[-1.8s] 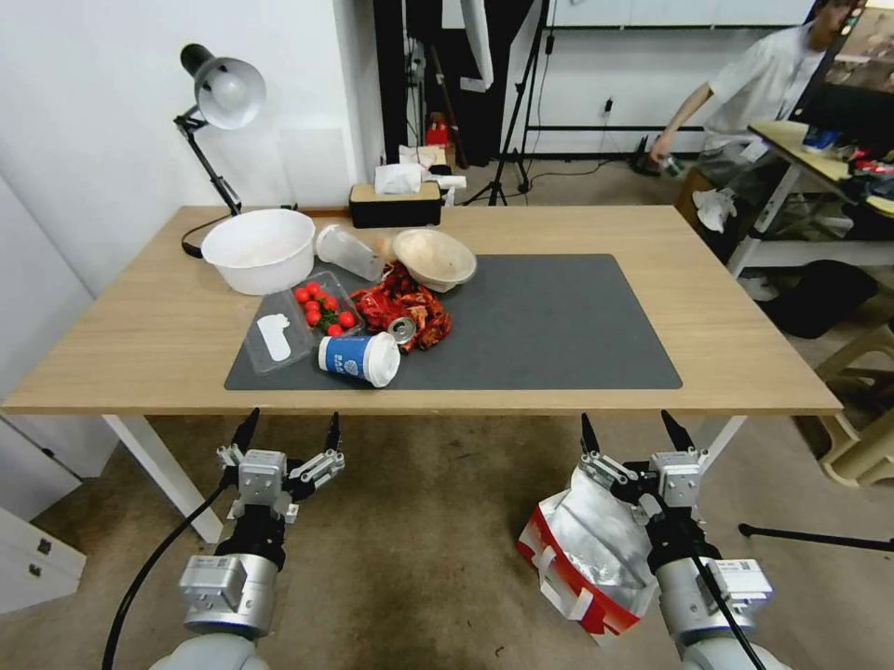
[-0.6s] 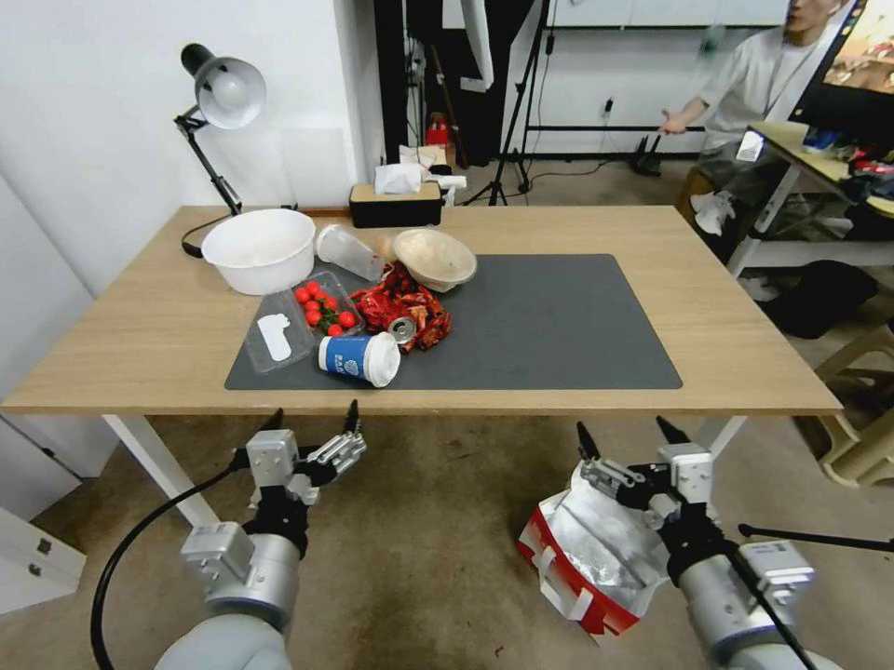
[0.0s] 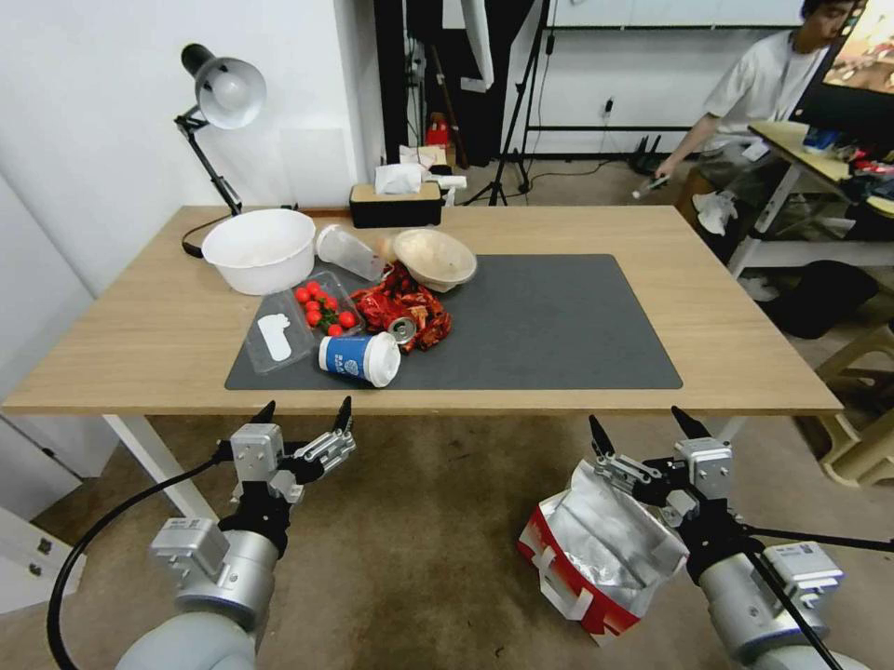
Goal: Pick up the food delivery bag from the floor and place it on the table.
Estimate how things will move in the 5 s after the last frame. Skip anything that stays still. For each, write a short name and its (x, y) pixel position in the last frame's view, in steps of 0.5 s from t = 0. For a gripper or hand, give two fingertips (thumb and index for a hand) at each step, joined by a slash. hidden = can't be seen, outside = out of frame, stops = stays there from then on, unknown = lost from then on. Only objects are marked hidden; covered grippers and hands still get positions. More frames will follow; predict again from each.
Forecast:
red and white delivery bag: (592, 554) (592, 554) (596, 550) (598, 547) (599, 544) (602, 542) (605, 539) (609, 536) (613, 532) (617, 529) (621, 525)
small green-labelled bottle: (650, 187) (648, 191) (700, 179) hidden hidden hidden hidden hidden hidden hidden hidden
human hand: (662, 174)/(655, 181) (659, 180)/(652, 186) (698, 173)/(690, 176) (704, 180)/(696, 184) (708, 179)/(700, 183) (708, 177)/(700, 181) (711, 172)/(703, 174) (707, 159)/(699, 161) (693, 144)/(682, 147) outside outside
robot's right gripper: (673, 409)/(594, 418) (671, 411)/(592, 419) (670, 411)/(590, 419) (663, 416)/(586, 424) (664, 415)/(586, 421) (660, 419)/(584, 425) (659, 422)/(584, 428) (660, 422)/(584, 429) (656, 424)/(580, 431) stops

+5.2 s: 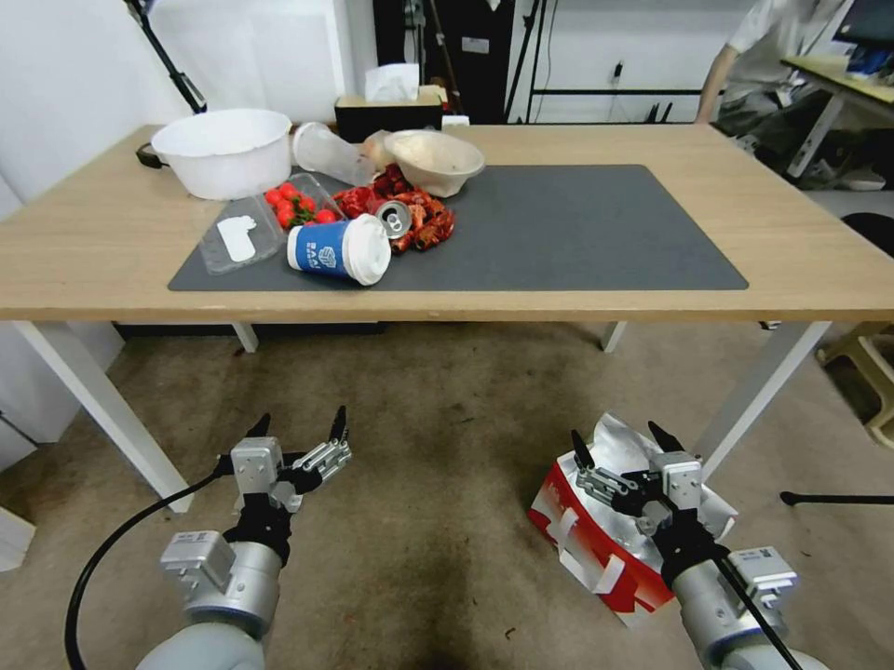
red and white delivery bag: (623, 523) (626, 519) (630, 515) (635, 510) (639, 506) (642, 503) (646, 497) (652, 491) stops

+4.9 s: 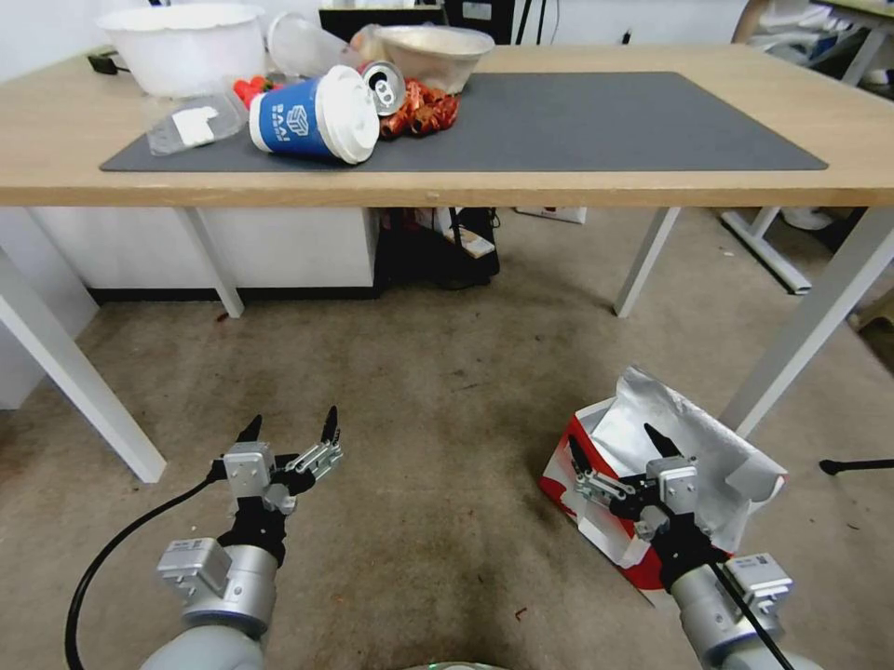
red and white delivery bag: (654, 489) (654, 489) (654, 489) (654, 489) (654, 489) (654, 489) (657, 489) (659, 489) (621, 485) (593, 495) (579, 511)
robot's left gripper: (265, 417)/(336, 408) (261, 413)/(336, 411) (258, 413)/(334, 409) (257, 417)/(332, 412) (253, 422)/(326, 415) (253, 422)/(326, 415) (251, 422)/(323, 414) (246, 414)/(319, 405) (228, 407)/(302, 394) (216, 402)/(292, 387) (208, 400)/(285, 383)
robot's right gripper: (645, 427)/(572, 438) (661, 369)/(599, 389) (679, 343)/(630, 370) (677, 339)/(638, 371) (652, 357)/(623, 391) (642, 378)/(623, 399) (630, 395)/(627, 399) (622, 383)/(621, 384) (597, 356)/(597, 356) (595, 342)/(595, 343) (587, 364)/(587, 364)

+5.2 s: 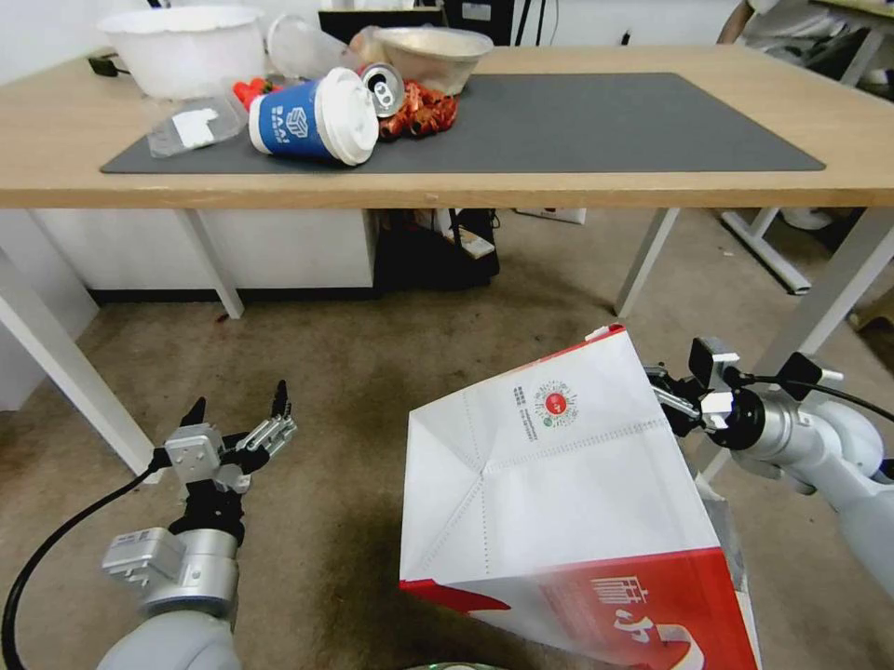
red and white delivery bag: (577, 519) (576, 536) (577, 536) (578, 540) (579, 541) (580, 542) (581, 543) (581, 546) stops
small green-labelled bottle: hidden hidden hidden hidden hidden (694, 85) (691, 95) (687, 112) (685, 121) (677, 121) (678, 129)
human hand: outside outside outside outside outside (705, 100)/(696, 102) (701, 112)/(691, 113) (705, 126)/(696, 126) (704, 137)/(693, 135) (689, 137)/(677, 137) (689, 146)/(679, 146)
robot's right gripper: (580, 373)/(581, 373) (573, 391)/(573, 391) (570, 393)/(570, 393) (569, 397)/(569, 398) (570, 397)/(570, 398) (570, 397)/(570, 397) (571, 398)/(571, 398) (571, 400)/(572, 401) stops

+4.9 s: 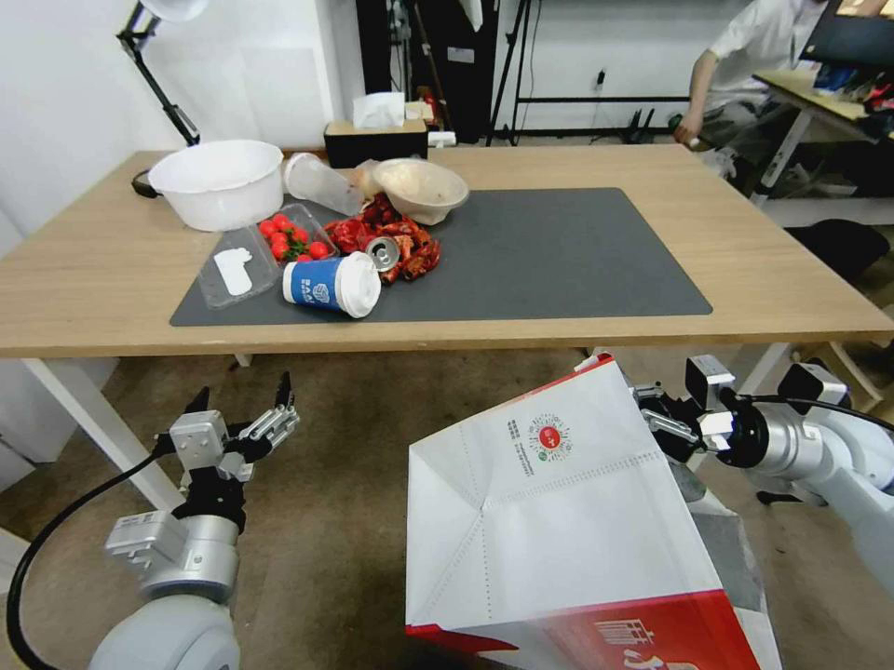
red and white delivery bag: (583, 550) (583, 552) (583, 554) (583, 556) (584, 557) (586, 556) (588, 557) (588, 556) (583, 511) (590, 378) (619, 269)
small green-labelled bottle: (677, 126) (680, 140) (677, 144) (676, 145) (676, 157) (679, 156) hidden hidden hidden hidden hidden
human hand: (689, 142)/(677, 142) (691, 158)/(681, 158) (687, 164)/(677, 164) (685, 166)/(675, 168) (688, 169)/(678, 172) (691, 162)/(681, 165) (692, 170)/(681, 172) (694, 170)/(686, 173) (690, 171)/(680, 174) (686, 176)/(675, 179) outside
robot's right gripper: (572, 405)/(572, 405) (572, 406)/(572, 406) (572, 408)/(572, 408) (572, 409)/(573, 409) (573, 408)/(573, 409) (575, 409)/(575, 409) (577, 411)/(577, 411) (577, 407)/(577, 407) (583, 366)/(583, 366) (643, 204)/(643, 204) (701, 128)/(701, 128)

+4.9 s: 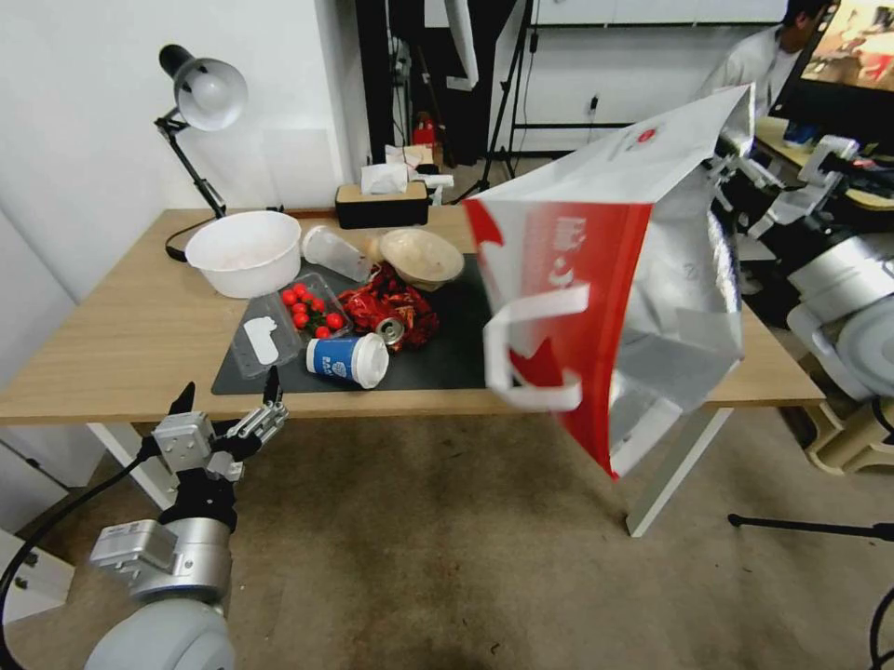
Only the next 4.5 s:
red and white delivery bag: (616, 269) (632, 266) (638, 260) (636, 253) (610, 245) (594, 244) stops
robot's left gripper: (197, 383)/(276, 367) (197, 384)/(275, 368) (195, 385)/(273, 369) (192, 386)/(270, 369) (193, 385)/(273, 368) (186, 382)/(267, 366) (191, 380)/(272, 367) (189, 401)/(268, 389) (204, 426)/(278, 418) (205, 439)/(277, 434)
robot's right gripper: (694, 127)/(694, 127) (710, 155)/(710, 155) (724, 165)/(723, 165) (728, 170)/(727, 169) (739, 169)/(711, 155) (734, 195)/(682, 177) (725, 197)/(654, 216) (699, 311)/(630, 325) (679, 405)/(614, 411) (669, 414)/(607, 420)

